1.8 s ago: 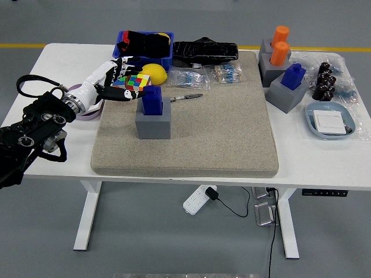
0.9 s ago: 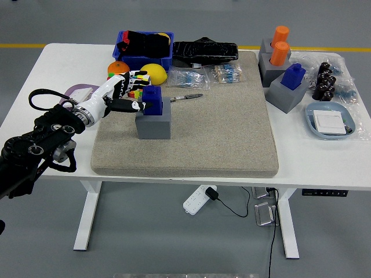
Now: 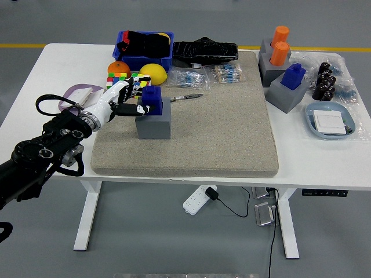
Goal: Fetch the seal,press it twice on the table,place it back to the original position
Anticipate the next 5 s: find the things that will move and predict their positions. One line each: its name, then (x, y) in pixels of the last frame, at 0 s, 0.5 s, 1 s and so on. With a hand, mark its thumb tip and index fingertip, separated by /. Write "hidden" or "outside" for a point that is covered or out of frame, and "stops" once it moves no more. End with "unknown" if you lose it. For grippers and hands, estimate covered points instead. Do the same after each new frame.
blue seal block: (152, 102) (153, 98) (150, 91) (119, 72) (113, 95) (115, 113) (115, 123) (116, 116) (122, 91) (144, 91) (155, 95)
left robot hand: (154, 108)/(150, 78) (156, 102)/(152, 76) (152, 93)/(148, 69) (119, 77)/(113, 52) (116, 98)/(108, 75) (118, 116)/(110, 94) (118, 127)/(111, 106) (120, 120)/(112, 99) (125, 97)/(118, 73) (146, 98)/(143, 72) (158, 102)/(157, 76)

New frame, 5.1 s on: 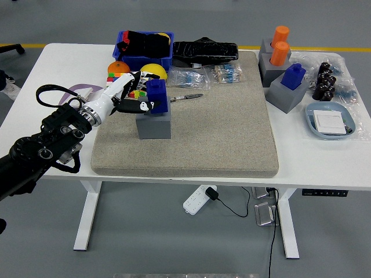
left robot hand: (159, 103)/(159, 77) (162, 104)/(162, 78) (158, 104)/(157, 78) (156, 105)/(155, 80) (158, 106)/(157, 82) (159, 106)/(158, 82) (160, 105)/(159, 81) (158, 104)/(155, 79) (155, 105)/(151, 79) (155, 107)/(151, 81) (157, 108)/(152, 83)

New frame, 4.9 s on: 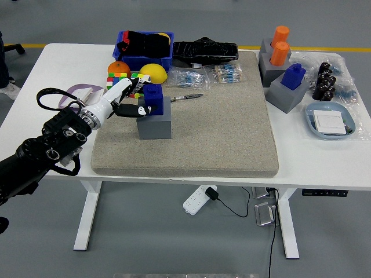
left robot hand: (157, 108)/(152, 83) (157, 108)/(152, 83) (156, 108)/(151, 83) (157, 108)/(152, 84) (156, 110)/(152, 86) (158, 112)/(152, 84) (157, 105)/(148, 76) (139, 87)/(129, 65) (104, 71)/(92, 51) (82, 65)/(66, 46) (74, 64)/(58, 45)

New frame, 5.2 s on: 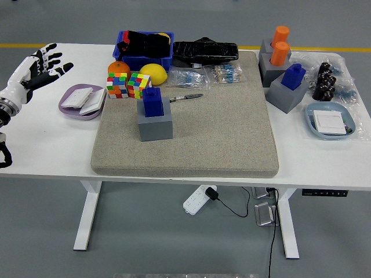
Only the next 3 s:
left robot hand: (73, 64)/(56, 45) (75, 63)/(61, 44) (75, 58)/(61, 39) (74, 57)/(61, 38) stops

